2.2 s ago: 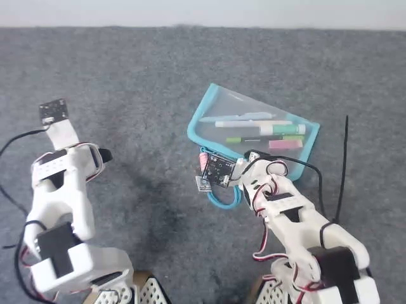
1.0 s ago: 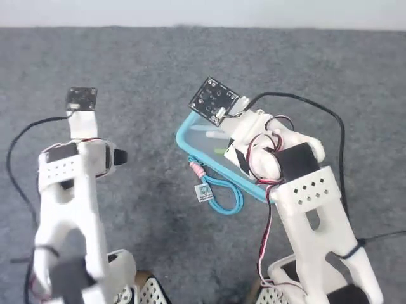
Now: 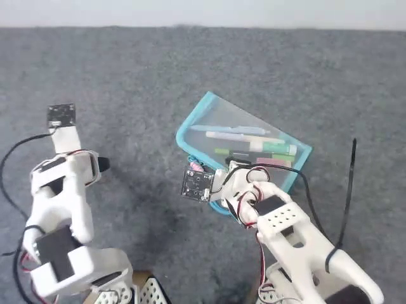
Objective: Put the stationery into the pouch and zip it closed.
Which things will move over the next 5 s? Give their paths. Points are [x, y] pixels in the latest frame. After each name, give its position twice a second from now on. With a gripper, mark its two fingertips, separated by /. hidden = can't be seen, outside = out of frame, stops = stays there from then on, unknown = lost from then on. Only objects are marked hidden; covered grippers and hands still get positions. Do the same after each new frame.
clear pouch with blue zipper: [242, 146] [243, 145] [250, 139] [254, 134] [254, 134] [254, 134] [255, 133] [257, 129] [260, 127] stops
left gripper: [82, 171]/[110, 163] [81, 171]/[108, 163] [81, 171]/[108, 163] [81, 171]/[108, 163] [81, 171]/[108, 163] [81, 171]/[108, 163] [81, 171]/[108, 163] [83, 170]/[111, 162] [92, 164]/[124, 158] [97, 159]/[131, 155] [93, 166]/[126, 161]
right gripper: [219, 177]/[228, 159] [221, 177]/[230, 160] [230, 170]/[241, 153] [232, 168]/[244, 151] [232, 170]/[246, 154] [235, 165]/[247, 148] [236, 163]/[248, 146] [238, 156]/[246, 143] [241, 147]/[247, 139] [236, 152]/[246, 137] [234, 153]/[241, 137]

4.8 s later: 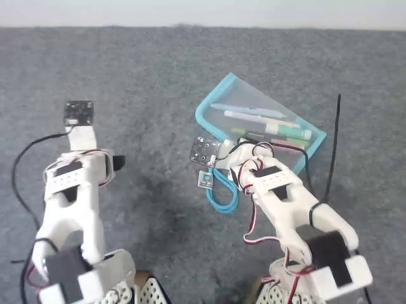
clear pouch with blue zipper: [259, 127] [261, 127] [265, 123] [270, 119] [272, 117] [277, 115] [283, 111] [291, 107] [294, 106] [289, 112] [284, 120]
right gripper: [233, 154]/[241, 139] [235, 151]/[241, 134] [240, 146]/[246, 131] [244, 144]/[248, 129] [247, 142]/[251, 128] [254, 139]/[258, 126] [265, 135]/[268, 123] [275, 130]/[279, 120] [280, 121]/[284, 114] [278, 119]/[287, 111] [266, 128]/[284, 115]

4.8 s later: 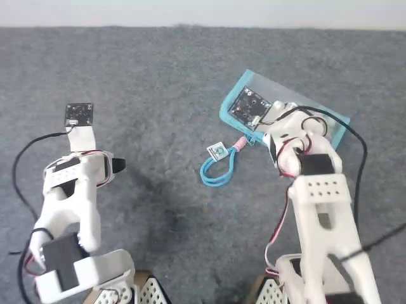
clear pouch with blue zipper: [284, 120] [284, 120] [284, 120] [284, 120] [284, 120] [284, 120] [270, 125] [255, 137] [252, 157] [252, 171] [252, 170]
left gripper: [92, 168]/[126, 164] [92, 168]/[126, 164] [92, 168]/[126, 164] [92, 168]/[126, 164] [92, 168]/[126, 164] [92, 168]/[126, 164] [92, 168]/[126, 164] [81, 156]/[119, 153] [114, 153]/[153, 168] [119, 163]/[158, 181] [90, 179]/[130, 181]
right gripper: [272, 125]/[289, 111] [257, 132]/[277, 119] [244, 136]/[267, 127] [239, 139]/[265, 134] [239, 143]/[262, 141] [240, 150]/[253, 148] [238, 143]/[244, 142] [246, 135]/[252, 132] [253, 124]/[270, 117] [251, 151]/[275, 139] [243, 204]/[263, 193]

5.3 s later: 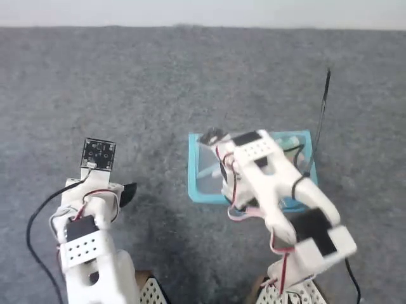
clear pouch with blue zipper: [252, 169] [252, 146] [252, 124] [252, 119] [246, 129] [252, 162] [221, 149] [219, 140] [218, 138] [218, 135] [219, 133]
left gripper: [95, 182]/[136, 184] [96, 184]/[138, 185] [97, 185]/[139, 187] [99, 184]/[129, 183] [91, 168]/[125, 168] [120, 146]/[166, 174] [146, 144]/[197, 182] [159, 135]/[196, 160] [170, 135]/[194, 153] [176, 137]/[188, 145] [180, 138]/[184, 141]
right gripper: [244, 209]/[259, 200] [238, 188]/[255, 179] [232, 167]/[251, 158] [243, 160]/[252, 156] [245, 140]/[250, 137] [247, 136]/[252, 132] [242, 128]/[247, 125] [239, 128]/[244, 124] [234, 131]/[240, 127] [231, 141]/[245, 131] [237, 145]/[260, 128]

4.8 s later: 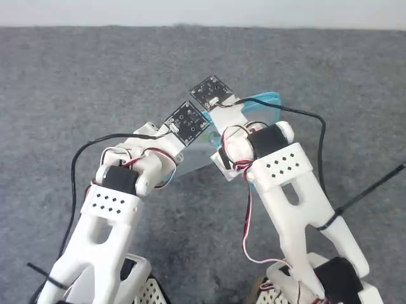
clear pouch with blue zipper: [219, 134] [220, 132] [220, 133] [219, 135] [219, 136] [225, 119] [209, 148] [211, 151] stops
left gripper: [180, 138]/[183, 141] [181, 137]/[185, 141] [180, 138]/[184, 141] [179, 139]/[183, 142] [178, 139]/[182, 143] [113, 127]/[147, 134] [103, 130]/[141, 137] [125, 149]/[163, 165] [146, 156]/[187, 181] [168, 149]/[204, 175] [183, 138]/[203, 153]
right gripper: [228, 148]/[251, 132] [249, 140]/[273, 122] [246, 136]/[267, 117] [243, 132]/[260, 112] [240, 128]/[254, 106] [232, 118]/[236, 115] [225, 146]/[229, 142] [225, 160]/[229, 156] [224, 167]/[229, 162] stops

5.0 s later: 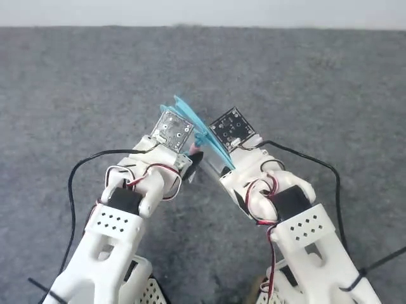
clear pouch with blue zipper: [210, 154] [209, 156] [211, 155] [216, 160] [228, 154] [225, 158] [219, 166] [216, 166] [224, 165] [228, 163] [232, 162]
left gripper: [183, 138]/[203, 153] [165, 128]/[169, 131] [149, 122]/[168, 131] [166, 124]/[185, 134] [180, 131]/[205, 149] [189, 136]/[206, 149] [197, 140]/[201, 143] [154, 127]/[158, 129] [155, 130]/[159, 132] [159, 134]/[164, 136] [160, 135]/[165, 137]
right gripper: [224, 168]/[228, 164] [222, 171]/[226, 167] [227, 169]/[231, 165] [233, 178]/[238, 173] [243, 175]/[248, 170] [242, 179]/[246, 175] [237, 186]/[242, 182] [242, 188]/[247, 183] [260, 188]/[269, 178] [245, 178]/[263, 159] [212, 150]/[235, 131]

